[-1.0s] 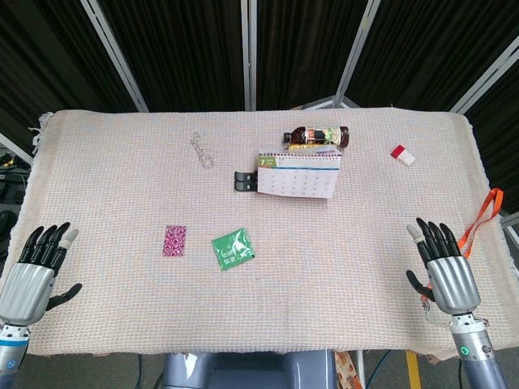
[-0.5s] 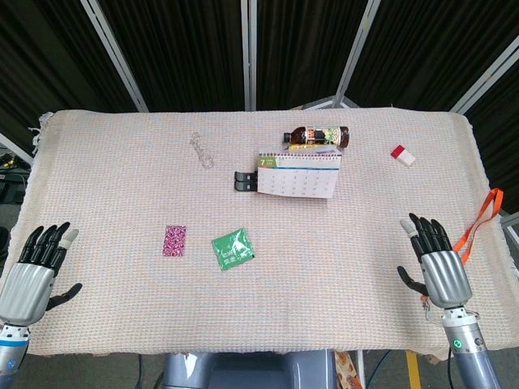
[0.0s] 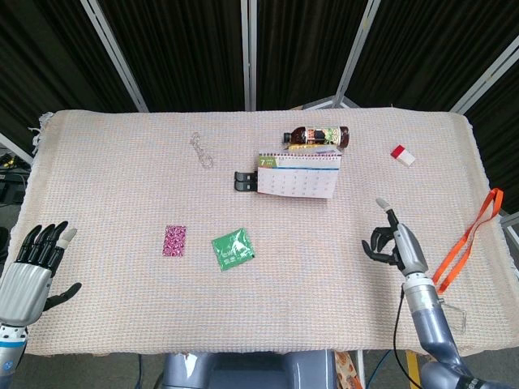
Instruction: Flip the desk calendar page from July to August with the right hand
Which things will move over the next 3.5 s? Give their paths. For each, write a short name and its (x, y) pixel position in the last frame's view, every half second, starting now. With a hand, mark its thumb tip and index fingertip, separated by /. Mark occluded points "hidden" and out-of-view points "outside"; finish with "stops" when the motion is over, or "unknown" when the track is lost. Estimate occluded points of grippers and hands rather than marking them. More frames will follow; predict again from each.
white July calendar page: (298, 176) (298, 176) (298, 176) (297, 179) (296, 176) (294, 149) (297, 128) (299, 143)
right robot hand: (363, 241)/(378, 200) (337, 230)/(350, 201) (328, 225)/(337, 201) (323, 220)/(331, 196) (312, 218)/(322, 193) (310, 197)/(316, 172) (313, 169)/(316, 137) (313, 170)/(317, 134)

